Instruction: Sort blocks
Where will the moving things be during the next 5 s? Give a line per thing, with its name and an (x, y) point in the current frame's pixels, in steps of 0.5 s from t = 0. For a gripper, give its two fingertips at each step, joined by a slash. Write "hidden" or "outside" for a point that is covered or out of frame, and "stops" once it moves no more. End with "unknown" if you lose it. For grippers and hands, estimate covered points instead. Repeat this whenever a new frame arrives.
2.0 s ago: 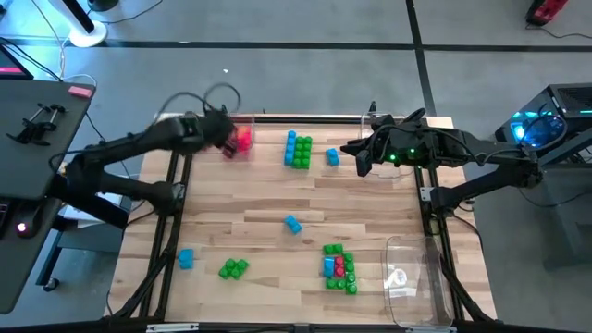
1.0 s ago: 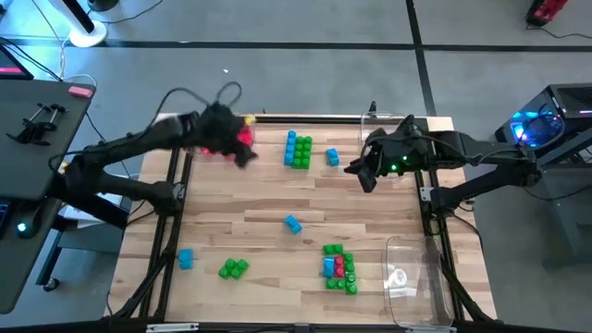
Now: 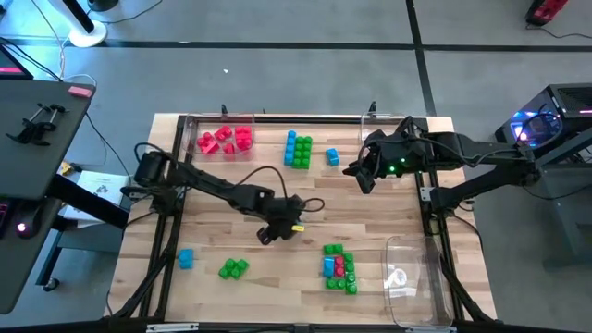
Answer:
small blue block: hidden (297, 215) (310, 174) (319, 156) (335, 160) (361, 160) (386, 160) stops
robot's left gripper: (299, 221)/(288, 233) (294, 218)/(292, 224) (313, 168)/(314, 174) (319, 159)/(320, 164) (323, 144)/(325, 150) (365, 137)/(368, 143) (375, 141)/(380, 152) (334, 172)/(334, 185) (295, 228)/(295, 229) (270, 230)/(270, 230) (254, 219)/(254, 219)
robot's right gripper: (349, 167)/(349, 167) (348, 166)/(348, 166) (361, 164)/(361, 164) (385, 159)/(385, 159) (375, 133)/(375, 133) (389, 111)/(389, 111) (387, 114)/(387, 114) (384, 130)/(384, 130) (348, 189)/(348, 189) (338, 251)/(338, 251) (341, 268)/(341, 268)

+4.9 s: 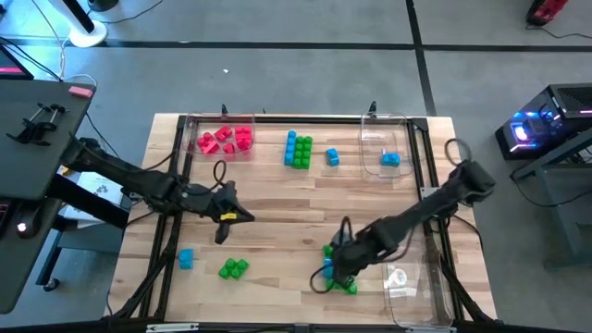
short green block: (333, 249) hidden hidden (317, 248) (310, 246) stops
robot's right gripper: (345, 269)/(345, 269) (341, 245)/(341, 245) (347, 240)/(347, 240) (325, 239)/(325, 239) (334, 257)/(334, 257) (338, 268)/(338, 268) (338, 262)/(338, 262) (339, 265)/(339, 265) (334, 244)/(334, 244) (331, 221)/(331, 221) (330, 219)/(330, 219)

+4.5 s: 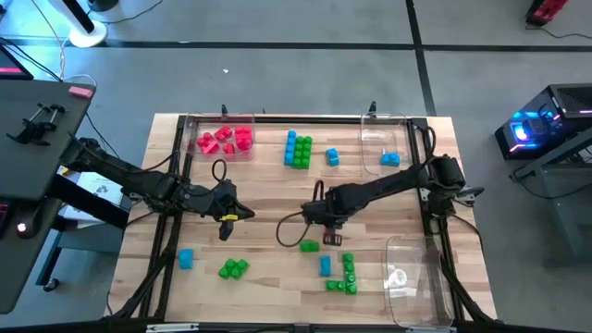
small red block: hidden hidden (302, 221) (302, 222) (302, 222) (302, 222) (300, 219) (294, 210) (286, 177) (283, 162) (283, 161)
robot's left gripper: (255, 215)/(255, 215) (255, 214)/(255, 214) (254, 214)/(254, 214) (245, 223)/(245, 223) (241, 218)/(241, 218) (254, 195)/(254, 195) (266, 188)/(268, 192) (254, 159)/(258, 170) (265, 160)/(268, 173) (273, 157)/(277, 169) (275, 150)/(280, 163)
robot's right gripper: (331, 221)/(331, 221) (330, 219)/(330, 219) (309, 218)/(309, 218) (300, 216)/(300, 216) (301, 220)/(301, 214) (304, 221)/(300, 210) (306, 220)/(302, 212) (300, 211)/(300, 210) (293, 173)/(293, 173) (291, 156)/(291, 156) (290, 157)/(290, 157)

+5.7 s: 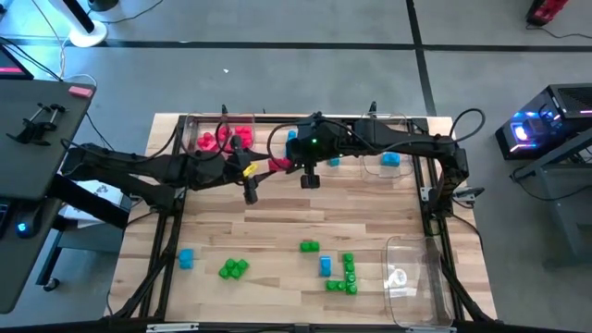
short green block: (310, 246) (310, 246) (310, 246) (310, 246) (310, 246) (310, 246) (310, 246) (310, 246) (310, 246) (319, 210) (365, 241)
small red block: (279, 164) (277, 166) (271, 162) (247, 149) (234, 142) (233, 139) (233, 138) (233, 138) (233, 138) hidden hidden
robot's left gripper: (272, 156)/(276, 169) (275, 162)/(278, 177) (274, 163)/(276, 170) (235, 133)/(240, 137) (227, 132)/(240, 138) (260, 153)/(266, 166) (271, 178)/(277, 193) (277, 177)/(282, 192) (278, 179)/(282, 194) (274, 149)/(276, 166) (260, 134)/(263, 152)
robot's right gripper: (286, 160)/(286, 160) (283, 161)/(283, 161) (282, 155)/(282, 153) (300, 132)/(304, 120) (311, 155)/(314, 143) (326, 188)/(327, 176) (321, 240)/(320, 229) (309, 250)/(307, 240) (309, 248)/(308, 240) (313, 207)/(313, 206) (369, 235)/(369, 234)

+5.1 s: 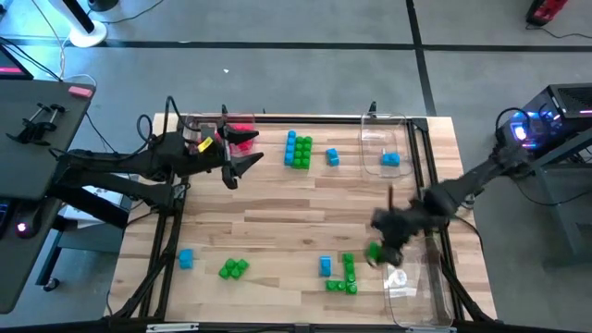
short green block: (376, 252) (395, 268) (410, 280) (412, 281) (414, 281) (414, 281) (414, 281) (414, 281) hidden hidden hidden
long green block: (350, 274) (350, 274) (350, 274) (350, 274) (350, 274) (351, 271) (351, 268) (352, 265) (369, 273) (386, 280) (403, 288)
robot's left gripper: (260, 133)/(263, 152) (256, 126)/(263, 145) (257, 127)/(264, 146) (254, 126)/(261, 146) (246, 119)/(254, 139) stops
robot's right gripper: (379, 251)/(379, 250) (415, 279)/(417, 277) (403, 301)/(409, 291) (351, 270)/(362, 266) (341, 267)/(352, 264) (346, 265)/(357, 262) (348, 267)/(357, 264) (351, 255)/(353, 254) (364, 235)/(365, 234) (430, 285)/(430, 285) (422, 277)/(431, 275)

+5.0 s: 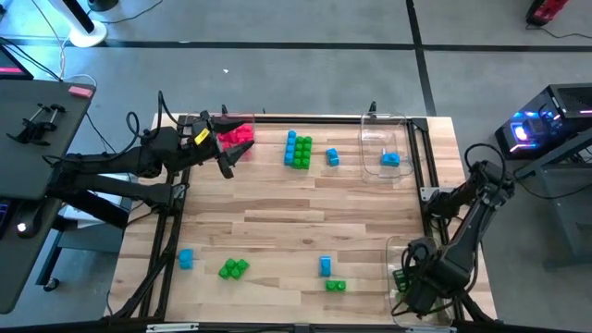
long green block: (306, 153) (306, 153) (306, 153) (306, 153) (306, 153) (307, 162) (309, 186) (313, 207) (313, 208) (311, 202) (309, 195)
robot's left gripper: (246, 121)/(254, 139) (243, 124)/(248, 143) (253, 131)/(257, 149) (250, 130)/(253, 148) (240, 117)/(247, 124) (239, 115)/(248, 125) (241, 118)/(249, 128) stops
robot's right gripper: (422, 277)/(431, 275) (384, 271)/(394, 268) (322, 186)/(332, 182) (308, 149)/(313, 146) (306, 144)/(306, 144) (309, 148)/(309, 148) (309, 184)/(309, 184) (306, 198)/(306, 198) (322, 206)/(323, 203) (322, 213)/(327, 205) (325, 207)/(326, 206)

